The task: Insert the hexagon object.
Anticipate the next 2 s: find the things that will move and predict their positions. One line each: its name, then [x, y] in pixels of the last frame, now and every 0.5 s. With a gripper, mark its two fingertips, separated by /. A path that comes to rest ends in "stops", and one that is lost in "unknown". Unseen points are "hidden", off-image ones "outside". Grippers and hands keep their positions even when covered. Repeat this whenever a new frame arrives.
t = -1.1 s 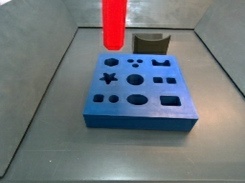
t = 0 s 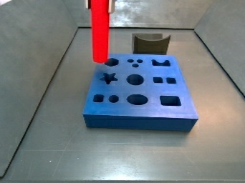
red hexagonal peg: [100, 28] [103, 29] [109, 35] [109, 43] [108, 52]
robot gripper: [89, 9]/[110, 13] [92, 11]/[111, 15] [98, 19]/[117, 23] [98, 28]/[116, 32] [98, 37]/[114, 42]

